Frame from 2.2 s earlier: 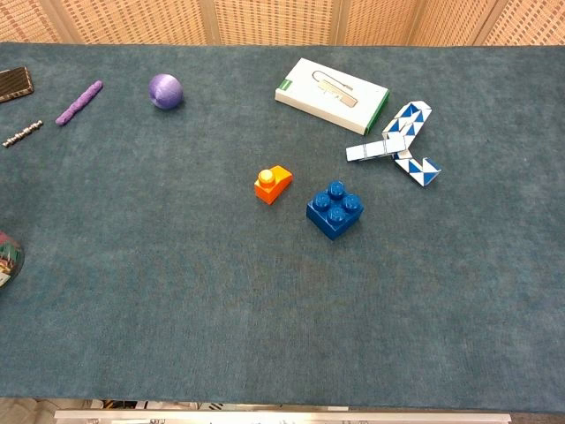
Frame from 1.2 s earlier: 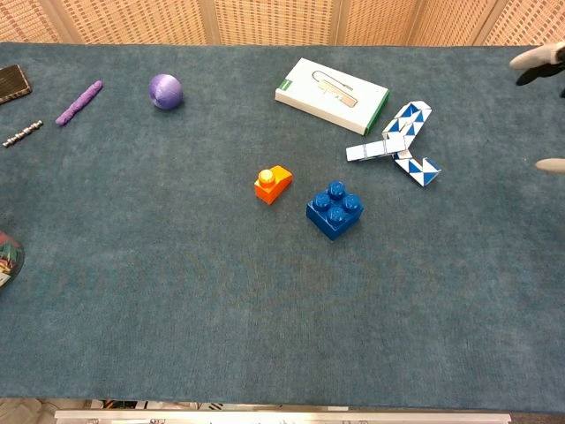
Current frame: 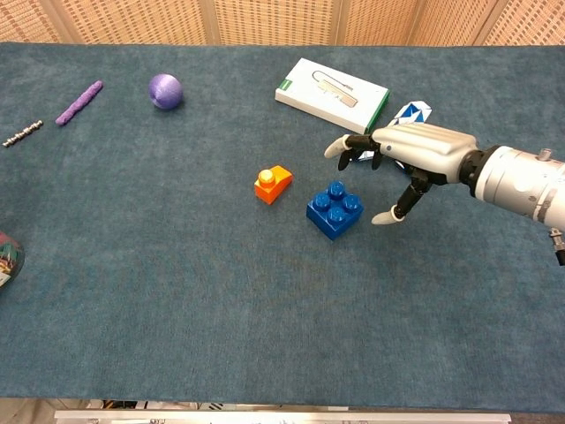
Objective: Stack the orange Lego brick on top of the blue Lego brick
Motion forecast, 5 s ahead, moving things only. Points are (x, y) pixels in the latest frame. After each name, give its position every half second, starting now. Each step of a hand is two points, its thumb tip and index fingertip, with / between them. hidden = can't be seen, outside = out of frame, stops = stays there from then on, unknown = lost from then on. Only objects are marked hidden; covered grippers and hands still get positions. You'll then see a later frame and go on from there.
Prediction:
orange Lego brick: (273, 184) (273, 184) (273, 184) (273, 184) (273, 184) (273, 184) (273, 184) (273, 184) (273, 184) (274, 181) (304, 169)
blue Lego brick: (335, 211) (335, 211) (335, 212) (343, 222) (350, 232) stops
five-fingered robot hand: (374, 221)/(327, 155) (358, 229)/(311, 166) (347, 239)/(301, 180) (348, 244)/(299, 181) (342, 233)/(292, 169) (312, 188)/(270, 136) (294, 185)/(257, 147) (288, 194)/(257, 165) (281, 190)/(260, 169) (281, 187)/(264, 169) (313, 175)/(296, 155)

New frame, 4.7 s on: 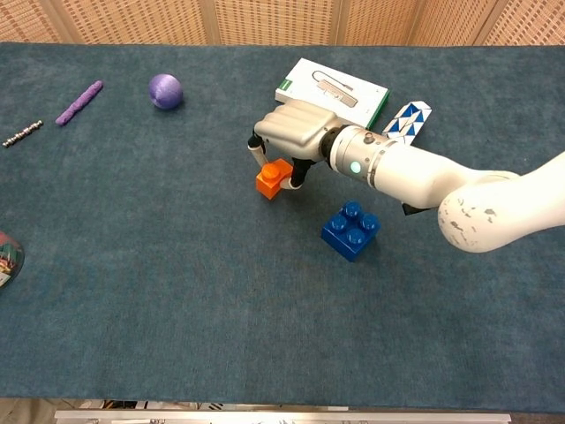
orange Lego brick: (275, 178) (328, 164) (357, 193) (347, 206) (346, 209) (347, 211) (346, 214) (346, 217) (347, 218) (348, 218) (343, 222)
five-fingered robot hand: (282, 184)/(266, 165) (338, 171)/(320, 149) (366, 200)/(349, 178) (357, 213)/(339, 191) (354, 216)/(337, 195) (356, 218)/(338, 197) (356, 221)/(337, 201) (356, 224)/(337, 204) (356, 225)/(337, 206) (356, 225)/(338, 206) (361, 217)/(318, 176)

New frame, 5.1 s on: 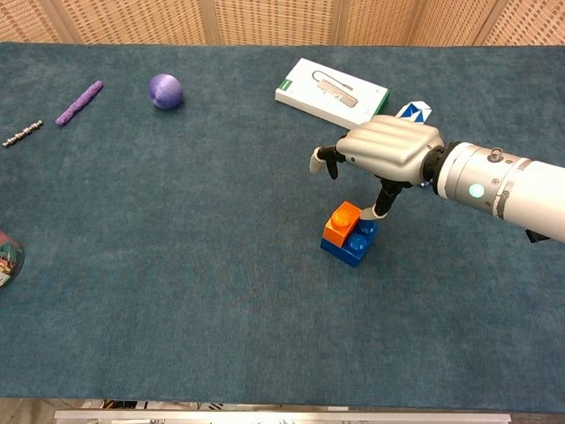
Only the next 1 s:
five-fingered robot hand: (362, 216)/(313, 170) (420, 161)/(383, 106) (561, 130)/(544, 76)

